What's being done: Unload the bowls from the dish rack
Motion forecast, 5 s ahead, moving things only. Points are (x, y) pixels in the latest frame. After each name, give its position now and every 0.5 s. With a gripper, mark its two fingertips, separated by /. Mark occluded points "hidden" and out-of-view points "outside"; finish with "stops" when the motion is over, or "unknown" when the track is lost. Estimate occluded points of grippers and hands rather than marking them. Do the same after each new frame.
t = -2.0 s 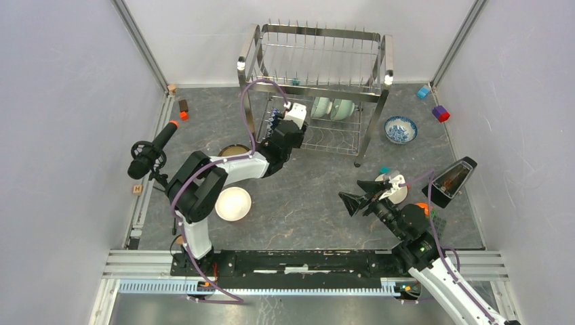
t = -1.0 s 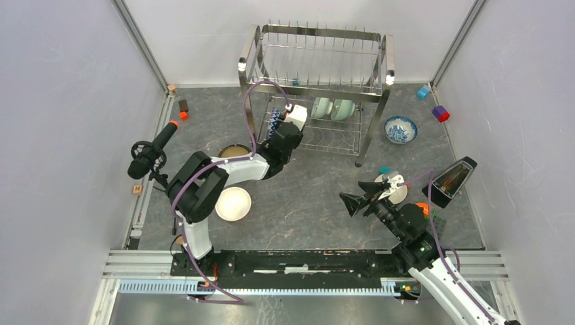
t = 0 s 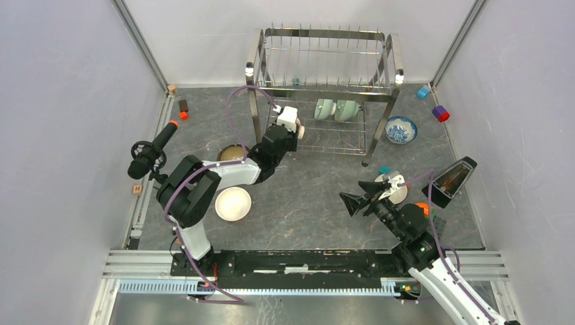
pale green bowl: (325, 110) (325, 110) (324, 111) (324, 111) (324, 111) (324, 111) (323, 109) (318, 99) stops
pale green bowl: (347, 110) (347, 110) (346, 111) (346, 111) (346, 111) (346, 111) (345, 108) (339, 95) (337, 93) stops
robot's left gripper: (292, 131)/(298, 133) (293, 132)/(298, 133) (289, 132)/(300, 136) (274, 137)/(292, 145) (246, 148)/(267, 153) (231, 154)/(254, 157) (227, 158)/(250, 160) (229, 159)/(252, 161) (237, 149)/(261, 147) (226, 129)/(247, 122) (237, 124)/(253, 115)
robot's right gripper: (340, 192)/(357, 182) (340, 192)/(357, 182) (340, 192)/(358, 182) (341, 191)/(359, 181) (356, 173)/(381, 170) (373, 145)/(401, 150) (381, 136)/(402, 140) (383, 117)/(401, 121) (377, 113)/(398, 119) (376, 130)/(397, 137) (354, 166)/(373, 164)

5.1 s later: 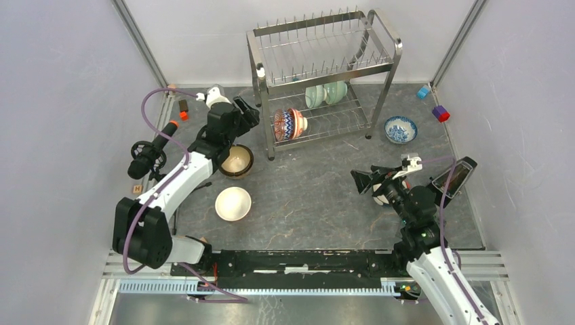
blue zigzag bowl with red interior: (285, 125) (287, 127) (298, 133) (298, 133) (298, 133) (298, 133) (298, 133) (295, 129) (283, 111) (275, 105) (262, 106)
orange and white floral bowl: (296, 124) (299, 125) (307, 130) stops
robot's left gripper: (243, 120)/(258, 112) (261, 120)/(269, 114) (273, 130)/(282, 125) (285, 127)/(294, 120) (291, 125)/(299, 118) (296, 123)/(301, 119) (300, 122)/(301, 121) (293, 120)/(294, 119) (281, 104)/(281, 104) (273, 99)/(273, 99) (259, 95)/(259, 95)

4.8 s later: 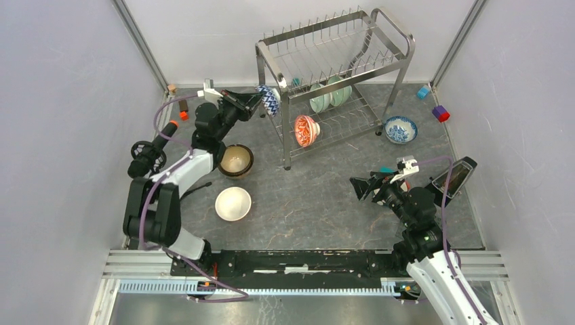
blue zigzag bowl with red interior: (269, 100) (248, 118) (233, 154) (231, 192) (240, 202) (268, 206) (287, 208) (292, 213) (295, 215) stops
robot's left gripper: (264, 93)/(264, 93) (247, 111)/(247, 111) (236, 147)/(236, 147) (239, 190)/(239, 190) (250, 201)/(250, 201) (282, 212)/(282, 212) (300, 223)/(300, 223) (301, 230)/(301, 230) (303, 224)/(310, 239) (293, 211)/(312, 235) (269, 204)/(290, 221)
robot's right gripper: (351, 178)/(369, 173) (350, 179)/(368, 173) (348, 182)/(366, 176) (347, 185)/(365, 180) (344, 191)/(361, 187) (342, 195)/(358, 191) (341, 199)/(357, 194) (340, 204)/(356, 199) (339, 204)/(356, 199) (320, 207)/(336, 199) (301, 207)/(314, 198)

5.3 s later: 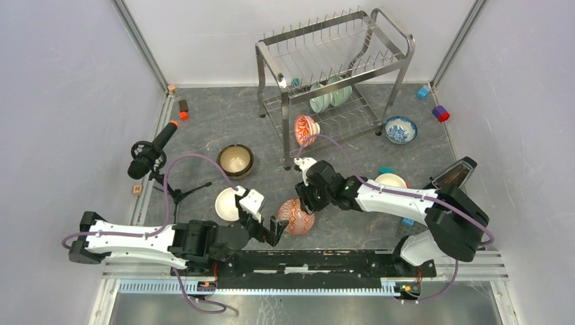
blue zigzag bowl with red interior: (296, 216) (305, 215) (320, 217) (336, 220) (342, 220) (348, 219) stops
robot's left gripper: (265, 205)/(287, 220) (263, 207)/(285, 222) (261, 206)/(283, 220) (261, 207)/(284, 220) (263, 205)/(287, 218) (251, 179)/(277, 183) (255, 133)/(275, 123) (280, 117)/(292, 103) (293, 115)/(302, 101) (295, 120)/(303, 108) (307, 126)/(317, 115)
robot's right gripper: (302, 207)/(311, 201) (310, 206)/(310, 206) (334, 207)/(334, 207) (355, 213)/(355, 213) (357, 219)/(366, 217) (344, 198)/(362, 194) (332, 196)/(347, 190) stops

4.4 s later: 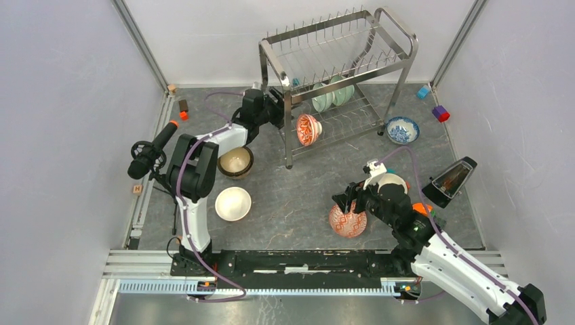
orange and white floral bowl: (309, 129) (309, 130) (309, 130) (309, 130) (310, 130) (306, 115) (302, 108) (287, 110) (265, 116) (254, 132) (267, 171)
robot's left gripper: (295, 117)/(302, 104) (307, 127)/(316, 115) (310, 119)/(317, 112) (314, 120)/(316, 118) (314, 120)/(315, 119) (307, 109)/(308, 108) (302, 102)/(302, 101) (294, 102)/(294, 102) (272, 99)/(273, 98) (250, 127)/(250, 127) (281, 180)/(282, 181)
robot's right gripper: (333, 196)/(347, 189) (334, 197)/(348, 190) (335, 196)/(350, 189) (336, 196)/(351, 190) (337, 196)/(352, 190) (338, 197)/(353, 190) (340, 196)/(355, 190) (342, 198)/(357, 191) (345, 197)/(361, 191) (346, 195)/(363, 188) (342, 199)/(358, 192)

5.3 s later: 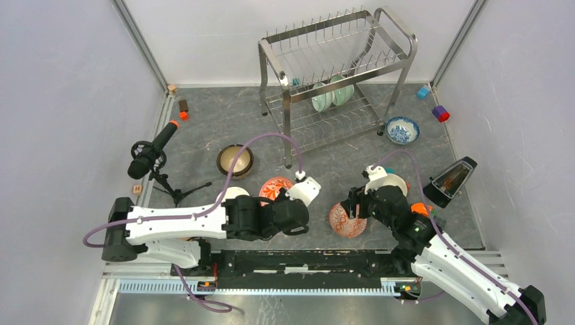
orange and white floral bowl: (277, 193) (286, 213) (290, 217) (291, 218) (292, 220) (292, 220) (292, 221) (304, 210) (331, 185) (349, 177) (352, 176)
robot's left gripper: (291, 207)/(292, 208) (296, 227)/(296, 228) (300, 232)/(300, 232) (299, 226)/(313, 246) (277, 211)/(295, 230) (273, 211)/(292, 230) (269, 212)/(287, 230) (266, 211)/(285, 228) (264, 208)/(284, 224) (263, 206)/(284, 220) (261, 204)/(283, 217)
robot's right gripper: (341, 202)/(357, 196) (341, 202)/(356, 197) (342, 202)/(358, 196) (341, 203)/(358, 196) (314, 204)/(328, 193) (299, 212)/(310, 201) (302, 211)/(304, 209) (314, 197)/(314, 197) (345, 180)/(345, 180) (364, 177)/(364, 177) (366, 178)/(366, 178)

